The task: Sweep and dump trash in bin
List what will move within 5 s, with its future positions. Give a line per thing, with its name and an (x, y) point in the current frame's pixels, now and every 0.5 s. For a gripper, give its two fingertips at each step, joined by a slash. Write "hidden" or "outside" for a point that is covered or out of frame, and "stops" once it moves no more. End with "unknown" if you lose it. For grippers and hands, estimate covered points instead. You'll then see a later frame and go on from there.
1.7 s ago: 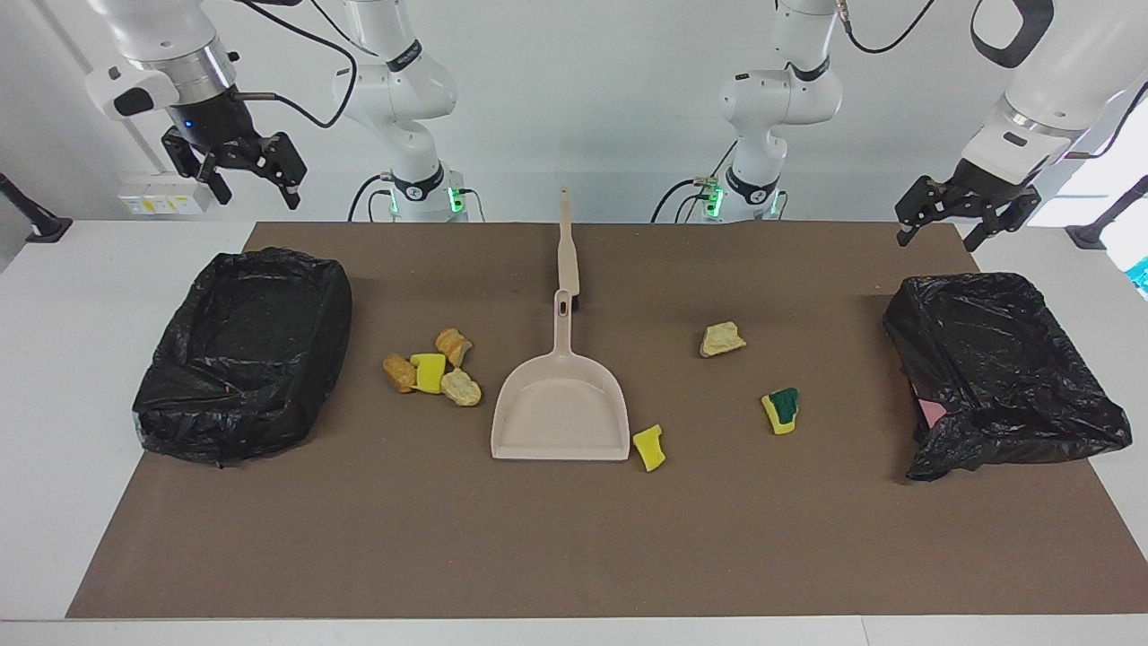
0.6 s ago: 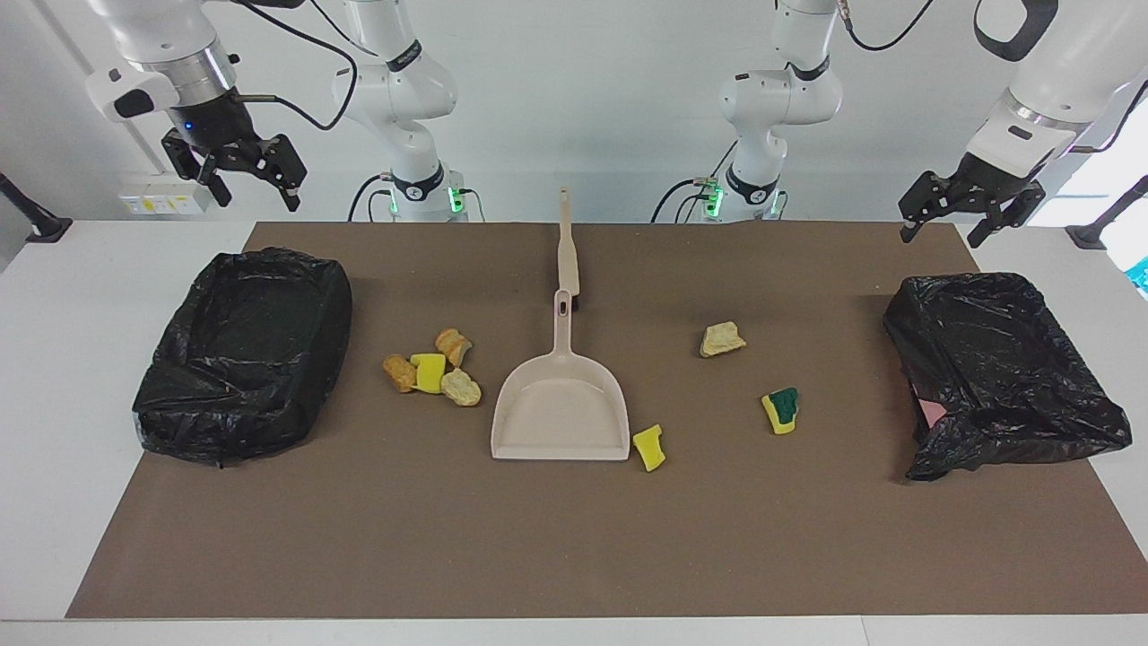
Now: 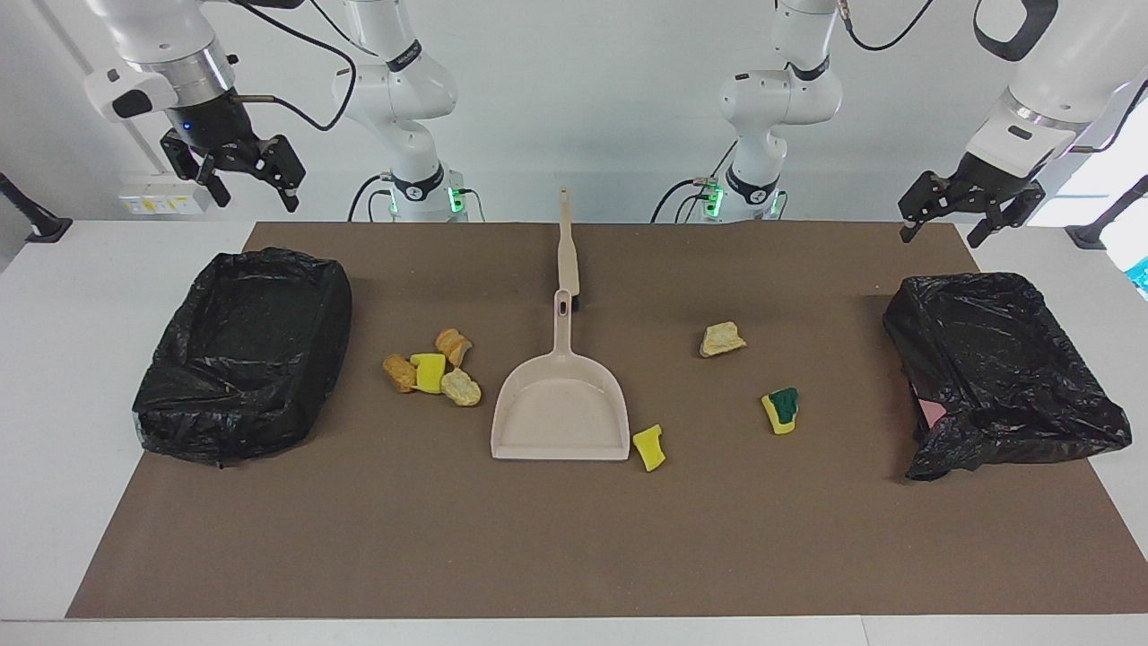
beige hand brush: (569, 258) (569, 258) (569, 258) (569, 258) (569, 258) (569, 258) (569, 258) (569, 258) (576, 261) (621, 278) (707, 315)
robot's left gripper: (909, 238)/(972, 242) (904, 238)/(967, 243) (818, 241)/(878, 251) (701, 230)/(757, 236) (621, 217)/(671, 223) (563, 232)/(608, 235) (546, 229)/(587, 231) (546, 233)/(585, 234) (567, 229)/(578, 229) (602, 235)/(614, 234) (684, 280)/(696, 276)
robot's right gripper: (227, 203)/(291, 208) (228, 203)/(291, 208) (228, 204)/(291, 209) (229, 204)/(292, 209) (231, 204)/(294, 209) (232, 204)/(294, 208) (232, 204)/(295, 208) (233, 203)/(295, 208) (233, 202)/(296, 207) (234, 202)/(296, 207) (280, 210)/(344, 212)

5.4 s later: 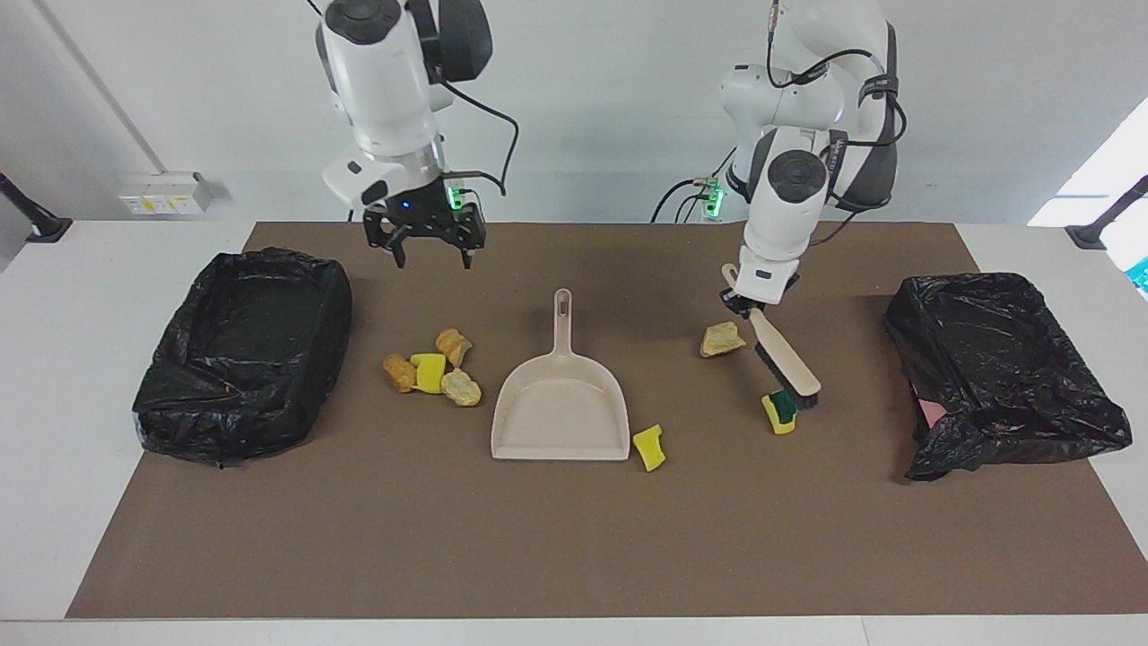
beige dustpan: (560, 402) (560, 402) (560, 402) (558, 403) (552, 399) (547, 387) (548, 366) (556, 355) (567, 343) (575, 334) (579, 325)
beige hand brush: (778, 350) (835, 381) (805, 388) (745, 379) (716, 386) (719, 423) (695, 451) (680, 438) (687, 393) (695, 360) (728, 351)
yellow sponge piece: (649, 447) (649, 447) (649, 447) (649, 447) (649, 447) (649, 447) (649, 447) (641, 429) (642, 383) (641, 353) (646, 353)
green and yellow sponge: (780, 411) (780, 411) (763, 406) (719, 391) (688, 377) (687, 377) (687, 377) (687, 377) (686, 361) (684, 345) (690, 348)
robot's left gripper: (741, 314)/(753, 309) (809, 345)/(822, 342) (796, 351)/(809, 351) (740, 335)/(752, 339) (733, 338)/(746, 343) (731, 376)/(745, 382) (723, 414)/(736, 422) (713, 414)/(722, 424) (720, 387)/(724, 399) (731, 349)/(735, 361) (761, 318)/(771, 327)
robot's right gripper: (396, 260)/(458, 261) (513, 326)/(566, 332) (545, 330)/(592, 334) (551, 322)/(584, 324) (551, 327)/(567, 328) (487, 318)/(503, 310) (459, 334)/(467, 321) (468, 339)/(473, 325) (484, 331)/(488, 317) stops

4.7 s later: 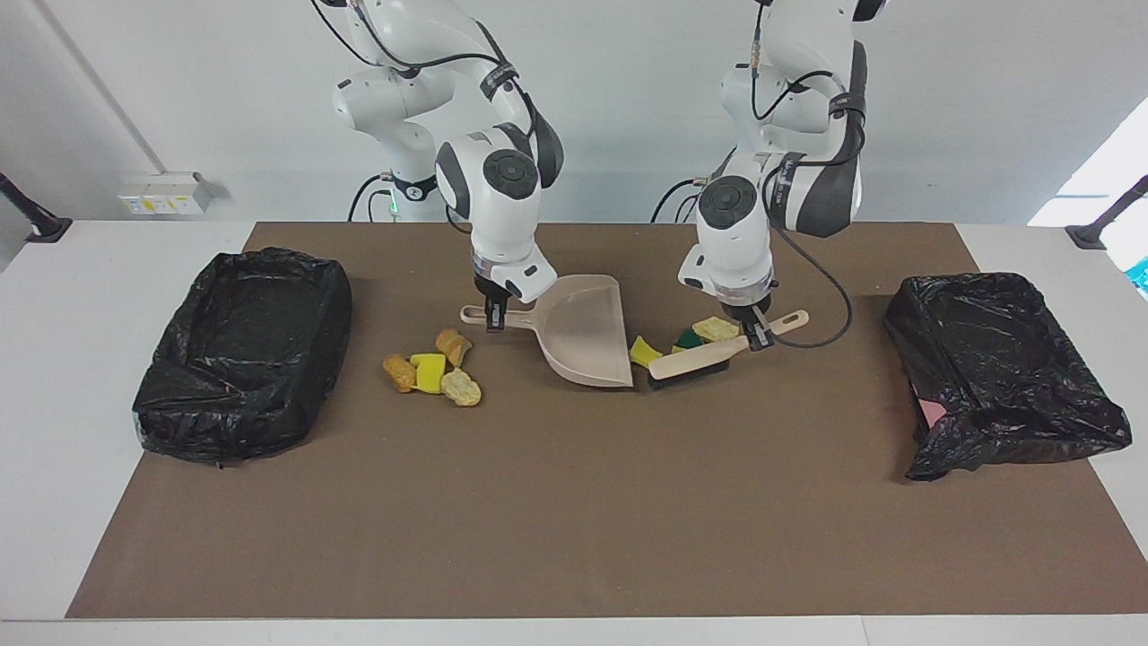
beige dustpan: (578, 328) (581, 322) (577, 328) (574, 329) (574, 328) (574, 328) (543, 331) (425, 321) (289, 304) (220, 287) (199, 281)
beige hand brush: (712, 353) (743, 349) (768, 342) (715, 335) (651, 318) (627, 312) (678, 336) (657, 318) (618, 285) (597, 271) (590, 269)
yellow sponge piece: (644, 353) (649, 353) (652, 355) (640, 361) (602, 359) (572, 356) (538, 360) (409, 351) (261, 330) (201, 315) (210, 315)
green and yellow sponge: (689, 345) (690, 351) (691, 352) (668, 355) (615, 345) (575, 336) (546, 338) (428, 329) (291, 311) (226, 296) (216, 294)
pale bread wedge: (714, 330) (715, 333) (716, 334) (678, 332) (620, 318) (580, 306) (555, 309) (447, 299) (321, 285) (264, 274) (274, 276)
robot's left gripper: (749, 338)/(755, 349) (764, 310)/(776, 317) (777, 298)/(790, 300) (713, 298)/(726, 300) (642, 280)/(654, 283) (624, 273)/(635, 276) (674, 303)/(687, 303) (647, 285)/(659, 284) (597, 250)/(608, 249) (581, 244)/(597, 242) (593, 268)/(634, 258)
robot's right gripper: (493, 331)/(493, 317) (493, 332)/(492, 318) (494, 332)/(494, 318) (493, 327)/(494, 313) (492, 326)/(493, 313) (491, 326)/(493, 313) (471, 327)/(474, 313) (341, 297)/(350, 284) (198, 270)/(212, 257) (99, 237)/(113, 225) (83, 246)/(91, 231)

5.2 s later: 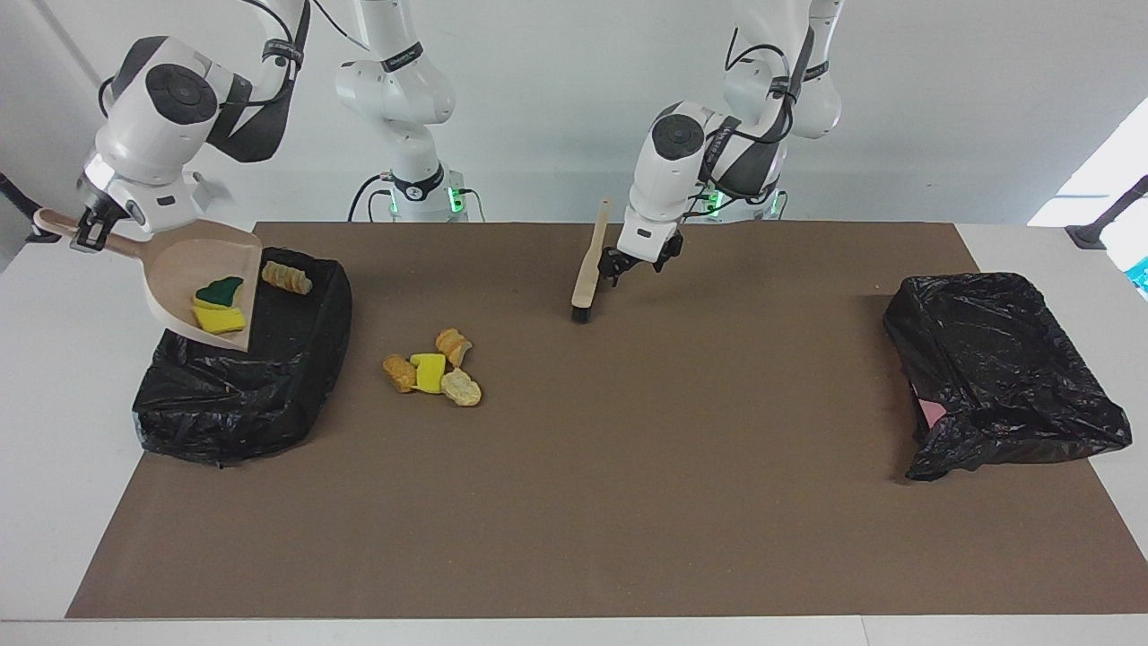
beige dustpan: (196, 280) (200, 276) (197, 266) (208, 248) (260, 221) (355, 248) (413, 304) (489, 365) (553, 416) (600, 446) (608, 452)
yellow sponge piece: (219, 318) (239, 315) (255, 308) (266, 319) (255, 336) stops
green and yellow sponge: (217, 296) (231, 292) (247, 285) (262, 286) (279, 287) stops
robot's left gripper: (611, 283)/(652, 270) (681, 338)/(725, 325) (757, 376)/(805, 365) (825, 335)/(881, 338) (856, 297)/(915, 304) (875, 244)/(937, 250) stops
robot's right gripper: (77, 246)/(84, 230) (85, 249)/(88, 232) (99, 233)/(99, 215) (108, 202)/(114, 186) (149, 152)/(161, 139) (263, 176)/(278, 168) (358, 220)/(376, 215) (461, 277)/(479, 276) (547, 327)/(565, 328) (596, 362)/(612, 362) (596, 366)/(619, 366)

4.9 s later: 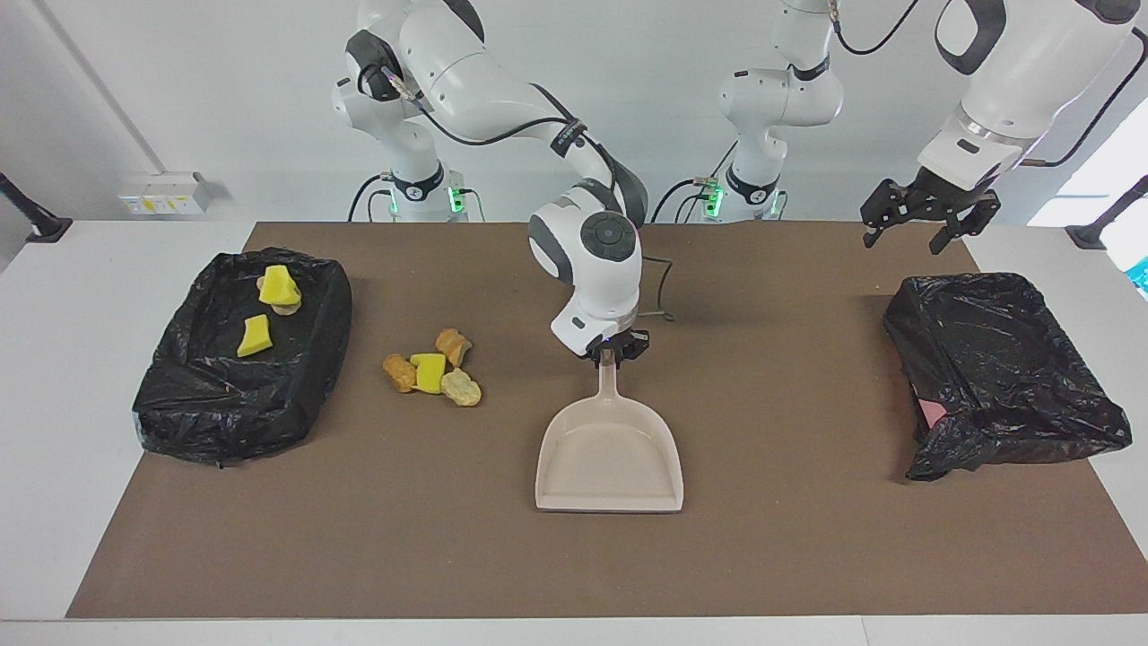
beige hand brush: hidden hidden (588, 269) (588, 269) (588, 269) (588, 269) hidden hidden (576, 266) (490, 262) (414, 293)
robot's left gripper: (871, 243)/(933, 249) (848, 260)/(910, 267) (779, 301)/(838, 305) (674, 341)/(729, 344) (615, 353)/(668, 354) (582, 361)/(632, 364) (589, 378)/(619, 380) (597, 378)/(617, 379) (602, 376)/(619, 377) (608, 374)/(625, 374) (609, 367)/(636, 369)
robot's right gripper: (598, 366)/(616, 366) (582, 333)/(633, 332) (578, 238)/(626, 236) (581, 229)/(623, 230) (585, 238)/(625, 240) (587, 233)/(626, 235) (588, 231)/(625, 232) (598, 232)/(609, 233) (576, 232)/(588, 232) (497, 214)/(510, 215) (396, 241)/(410, 242)

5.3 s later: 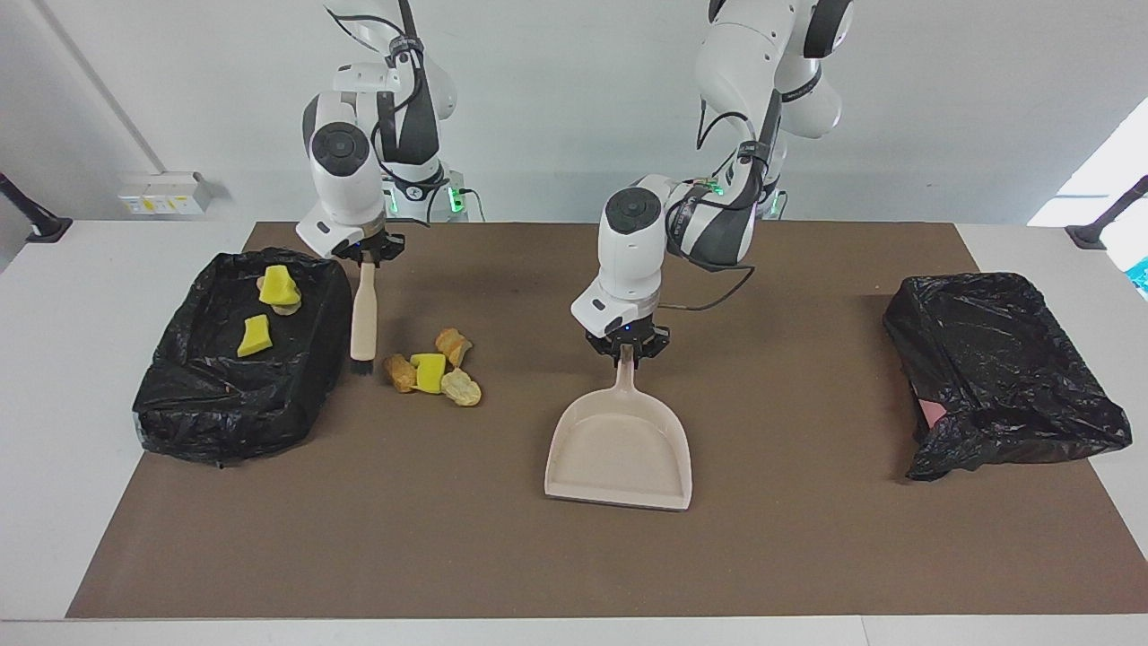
beige dustpan: (619, 445) (632, 437) (645, 417) (637, 392) (617, 375) (592, 358) stops
beige hand brush: (364, 314) (390, 336) (401, 332) (397, 329) (433, 337) (493, 339) (548, 330) (482, 344) (473, 381) (502, 377) (531, 350)
golden nugget piece: (400, 373) (414, 370) (430, 366) (432, 367) (455, 368) (516, 368) (576, 357) (555, 361) (559, 363) (568, 364) (572, 361)
yellow sponge piece: (429, 371) (440, 372) (455, 373) (458, 374) (479, 376) (540, 380) (599, 370) stops
brown croissant piece: (452, 345) (453, 345) (456, 346) (457, 346) (472, 343) (527, 338) (585, 328) (583, 330) (580, 332) stops
pale oval bread piece: (461, 388) (467, 389) (475, 391) (479, 393) (496, 400) (532, 411) (536, 390) (513, 427) (517, 426) (539, 411) (572, 386)
robot's left gripper: (617, 365)/(633, 366) (643, 358)/(660, 360) (682, 343)/(697, 351) (701, 335)/(712, 347) (695, 350)/(699, 363) (661, 338)/(663, 351) (654, 342)/(655, 354) (654, 342)/(655, 355) (655, 338)/(658, 350) (654, 325)/(660, 336) (653, 335)/(659, 346)
robot's right gripper: (363, 264)/(377, 265) (382, 289)/(395, 289) (398, 279)/(412, 278) (390, 274)/(404, 275) (427, 289)/(440, 288) (490, 294)/(502, 292) (538, 282)/(550, 279) (461, 296)/(474, 292) (432, 351)/(445, 346) (465, 326)/(477, 320) (503, 293)/(515, 287)

